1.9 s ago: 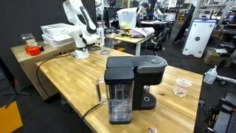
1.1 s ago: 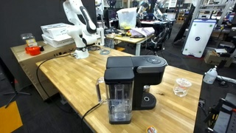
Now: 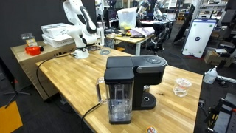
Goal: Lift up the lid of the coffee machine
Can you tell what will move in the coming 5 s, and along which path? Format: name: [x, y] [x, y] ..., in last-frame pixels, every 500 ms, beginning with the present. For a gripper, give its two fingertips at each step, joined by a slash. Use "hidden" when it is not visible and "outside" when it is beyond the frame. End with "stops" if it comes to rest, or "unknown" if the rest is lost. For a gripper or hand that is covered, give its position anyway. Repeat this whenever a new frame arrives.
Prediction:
black robot gripper: outside [203, 41]/[201, 33] [198, 43]/[196, 35] [193, 45]/[189, 36] [188, 46]/[182, 37] [184, 47]/[178, 38] [183, 47]/[176, 38] [178, 51]/[174, 39] [177, 56]/[175, 40] [176, 57]/[175, 41] [176, 59]/[174, 44]

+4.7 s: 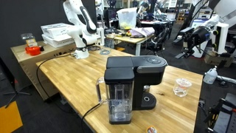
black robot gripper: [176, 57]/[174, 42] [176, 60]/[174, 45] [176, 63]/[174, 48] [172, 62]/[170, 53] [171, 61]/[169, 56] [170, 60]/[169, 58] [169, 63]/[168, 61] [168, 64]/[167, 63] [168, 64]/[167, 62] [167, 63]/[166, 62] [166, 60]/[165, 58]

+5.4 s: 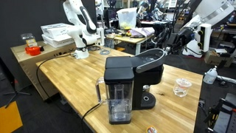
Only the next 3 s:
coffee machine lid with silver handle: [149, 59] [148, 60] [146, 60] [138, 56] stops
black coffee machine: [131, 88] [130, 88] [127, 89] stops
black robot gripper: [167, 54]/[165, 52] [167, 55]/[165, 53] [164, 54]/[162, 52] [159, 48]/[157, 47] [163, 46]/[161, 44] [195, 56]/[193, 54] [226, 63]/[224, 60]

